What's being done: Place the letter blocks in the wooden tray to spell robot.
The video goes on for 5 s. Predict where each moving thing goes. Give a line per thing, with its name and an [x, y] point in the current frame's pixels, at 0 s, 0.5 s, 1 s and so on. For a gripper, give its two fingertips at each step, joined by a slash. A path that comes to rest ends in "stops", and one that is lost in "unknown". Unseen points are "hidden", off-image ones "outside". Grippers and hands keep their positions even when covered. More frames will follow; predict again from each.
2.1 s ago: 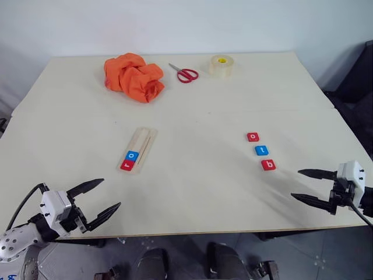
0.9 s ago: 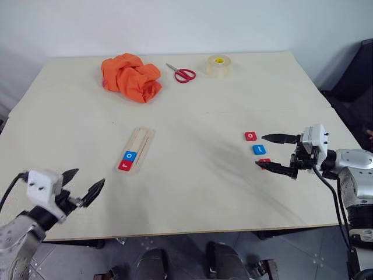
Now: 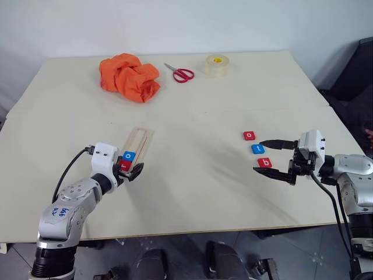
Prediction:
wooden tray: [134, 151] [133, 152] [132, 152] [149, 158] [180, 169] [205, 179] stops
red letter r block: [124, 165] [124, 166] [122, 166] [135, 168] [160, 173] [180, 177] stops
blue letter o block: [129, 156] [128, 156] [127, 156] [142, 161] [169, 170] [192, 177] stops
left gripper: [121, 156]/[143, 163] [117, 158]/[141, 163] [115, 161]/[137, 166] [131, 163]/[147, 173] [159, 165]/[167, 182] [183, 167]/[185, 190] [176, 163]/[178, 190] [160, 160]/[163, 189] [160, 164]/[160, 194] stops
right gripper: [259, 143]/[252, 169] [261, 142]/[254, 167] [261, 142]/[254, 167] [265, 147]/[258, 172] [272, 154]/[264, 179] [278, 160]/[270, 186] [283, 162]/[269, 184] [290, 166]/[270, 181] [292, 171]/[270, 184] [289, 169]/[267, 178] [279, 157]/[257, 162]

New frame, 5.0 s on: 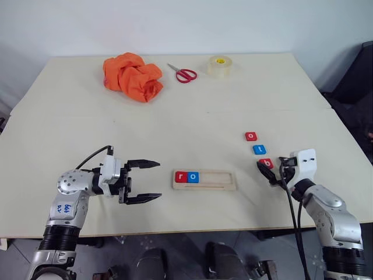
red letter b block: [266, 164] [264, 166] [261, 177] [256, 176] [256, 176] [256, 176] [247, 159] [211, 170] [207, 177] stops
left gripper: [160, 164]/[162, 194] [158, 165]/[160, 195] [156, 163]/[156, 193] [156, 164]/[156, 193] [157, 165]/[157, 195] [152, 166]/[154, 196] [150, 163]/[153, 192] [150, 159]/[153, 188] stops
right gripper: [279, 157]/[257, 162] [272, 166]/[257, 167] [269, 177]/[254, 177] [268, 174]/[248, 176] [273, 164]/[261, 185] [260, 167]/[254, 183] [250, 154]/[245, 166] [212, 163]/[210, 177] [210, 170]/[207, 184] [207, 169]/[206, 186] [202, 167]/[203, 192]

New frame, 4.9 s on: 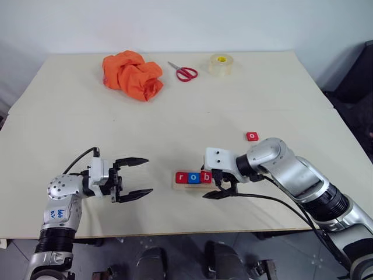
red letter o block: [252, 136] [252, 136] hidden hidden [253, 136] [253, 136] [252, 136] [250, 136] [249, 135] [248, 135] [247, 145]
right gripper: [202, 167]/[203, 197] [204, 164]/[204, 171] [214, 160]/[214, 164] [227, 154]/[225, 159] [255, 153]/[245, 163] [276, 155]/[259, 165] [292, 155]/[269, 166] [265, 134]/[243, 142] [258, 129]/[239, 137] [254, 130]/[236, 138] [253, 141]/[238, 146]

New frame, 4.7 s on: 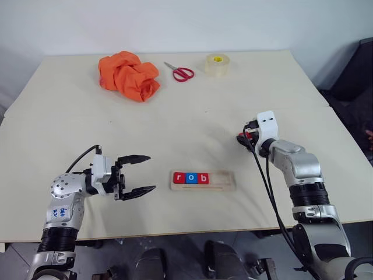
red letter o block: [245, 136] [247, 151] [249, 166] [250, 173] [251, 174] [253, 175] [243, 173] [223, 175] [215, 177] stops
right gripper: [251, 132]/[237, 137] [254, 148]/[239, 151] [257, 164]/[241, 166] [260, 169]/[240, 172] [255, 169]/[243, 176] [250, 169]/[246, 180] [238, 167]/[237, 179] [218, 168]/[216, 181] [211, 167]/[208, 186] [219, 161]/[213, 185] [251, 152]/[237, 170]

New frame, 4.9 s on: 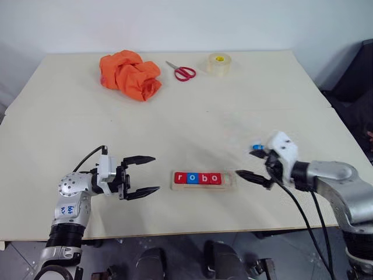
blue letter t block: [259, 149] [259, 150] [260, 150] [261, 148] [263, 155] [258, 173] [256, 174] [256, 176] [255, 170] [241, 169] [232, 176]
right gripper: [249, 153]/[235, 171] [257, 150]/[241, 164] [266, 147]/[247, 157] [268, 145]/[253, 150] [269, 153]/[256, 156] [266, 167]/[250, 172] [271, 160]/[247, 170] [258, 163]/[249, 184] [256, 163]/[251, 175] [241, 162]/[238, 175] [232, 169]/[230, 183]

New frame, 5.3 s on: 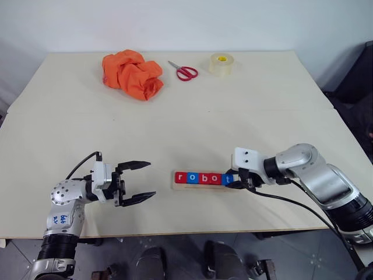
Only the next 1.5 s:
left gripper: [151, 163]/[156, 192] [144, 161]/[151, 189] [137, 159]/[146, 186] [125, 160]/[136, 187]
right gripper: [227, 172]/[226, 186] [238, 169]/[237, 188] [249, 166]/[249, 191] [261, 162]/[262, 190]

